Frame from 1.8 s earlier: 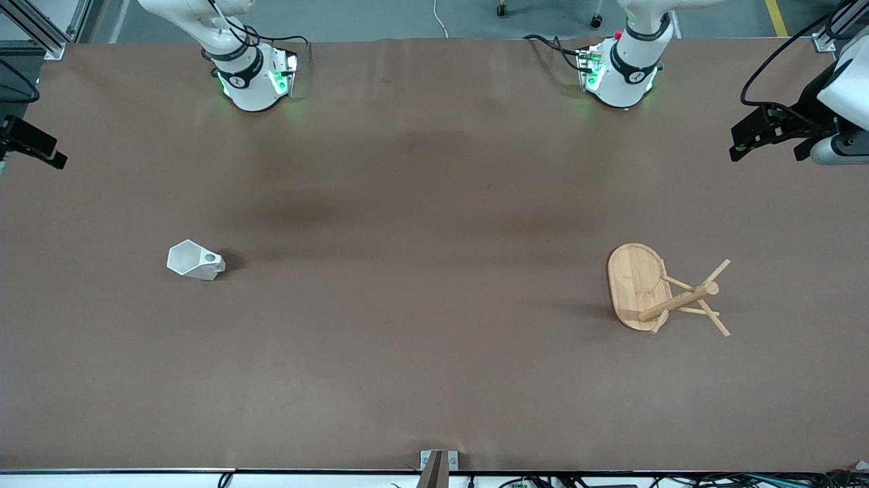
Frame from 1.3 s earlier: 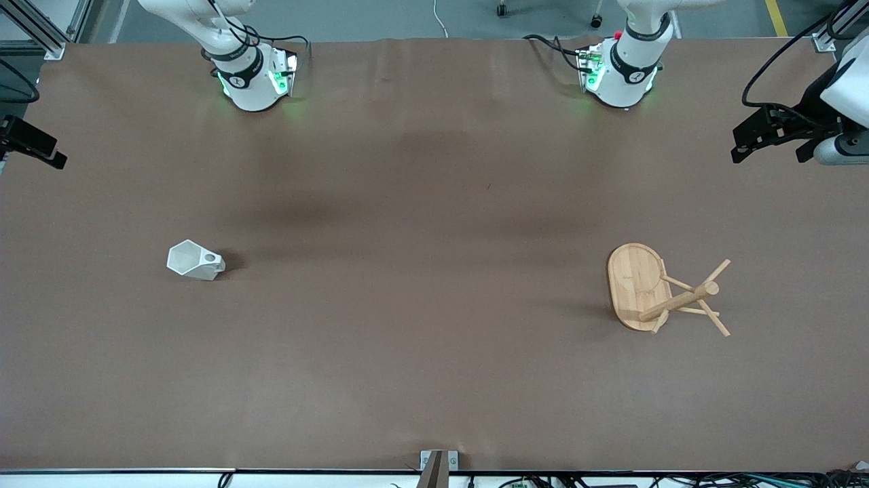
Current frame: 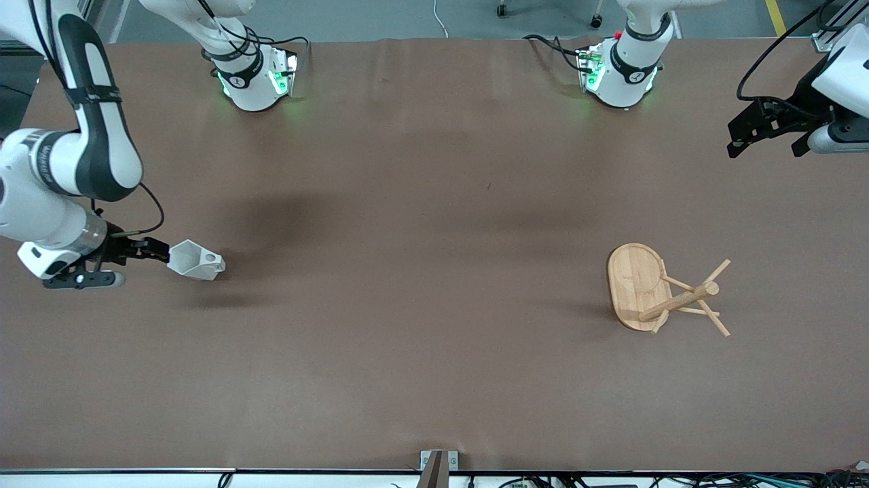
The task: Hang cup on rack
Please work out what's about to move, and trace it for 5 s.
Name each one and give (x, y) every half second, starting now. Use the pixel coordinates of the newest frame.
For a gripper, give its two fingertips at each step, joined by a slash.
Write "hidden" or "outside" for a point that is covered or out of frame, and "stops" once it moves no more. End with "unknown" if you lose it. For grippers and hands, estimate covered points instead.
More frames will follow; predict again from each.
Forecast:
white faceted cup: (196, 260) (196, 260) (196, 260) (197, 259) (215, 251) (291, 231) (395, 184) (447, 160) stops
robot's left gripper: (732, 154)/(791, 153) (732, 153)/(791, 152) (733, 153)/(792, 152) (735, 161)/(795, 160) (737, 163)/(796, 162) (739, 168)/(799, 167) (677, 163)/(734, 171) (525, 104)/(573, 133) (482, 95)/(514, 139) (459, 121)/(485, 164) (453, 134)/(476, 177)
robot's right gripper: (122, 260)/(163, 258) (146, 265)/(182, 260) (163, 266)/(185, 263) (176, 265)/(179, 265) (193, 260)/(194, 260) (282, 240)/(283, 239) (389, 192)/(390, 191) (441, 167)/(442, 166) stops

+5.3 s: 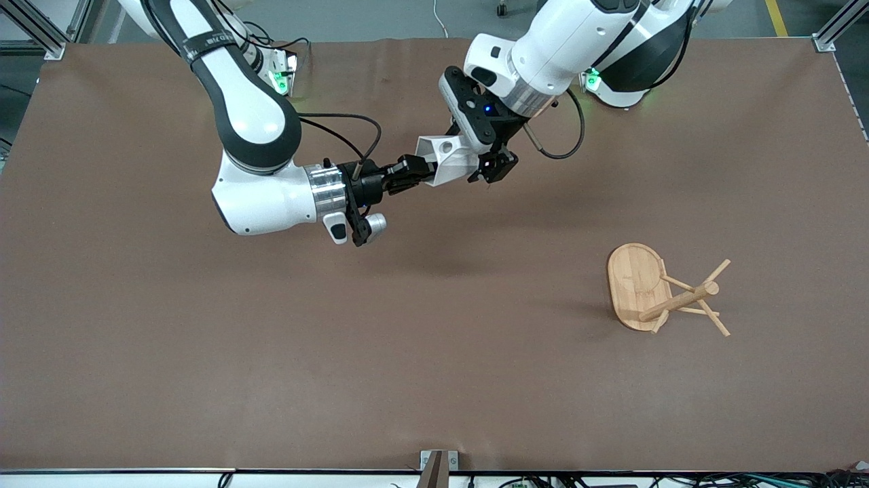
white faceted cup: (449, 159) (448, 160) (447, 162) (450, 171) (480, 200) (540, 238) (566, 247) (595, 258) (607, 272) (627, 281) (643, 287)
robot's left gripper: (450, 138)/(471, 178) (451, 142)/(468, 176) (452, 144)/(469, 178) (452, 147)/(472, 180) (476, 180)/(507, 202) (523, 216)/(559, 227) (547, 224)/(583, 231) (575, 240)/(608, 241) (589, 252)/(622, 257) (615, 261)/(648, 269) (626, 265)/(660, 272)
robot's right gripper: (443, 167)/(444, 166) (442, 169)/(443, 168) (431, 175)/(440, 167) (323, 219)/(352, 210) (156, 242)/(198, 240) (60, 183)/(111, 186) (27, 160)/(82, 165) (16, 160)/(73, 165) (4, 158)/(61, 164) stops

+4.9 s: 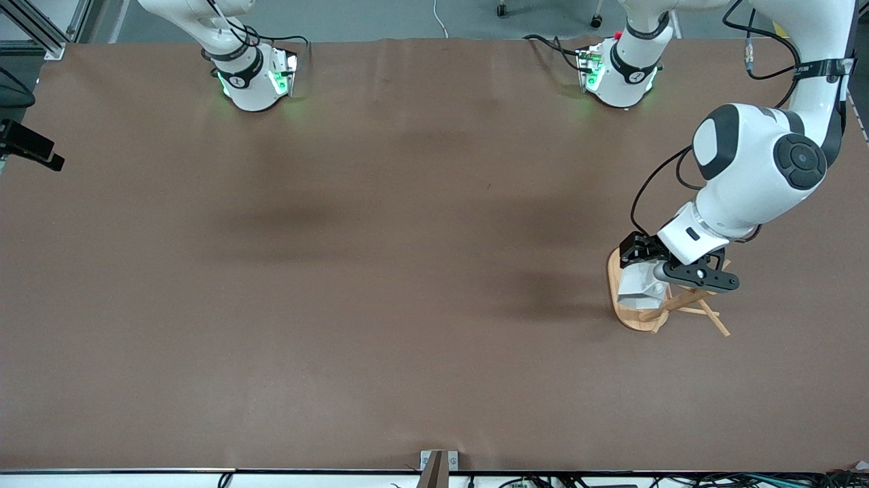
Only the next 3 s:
white faceted cup: (641, 286) (649, 289) (661, 298) stops
robot's left gripper: (624, 264)/(658, 272) (633, 268)/(666, 275) (634, 269)/(674, 277) (650, 256)/(695, 263) (696, 192)/(751, 201) (728, 160)/(788, 167) (733, 154)/(793, 159)

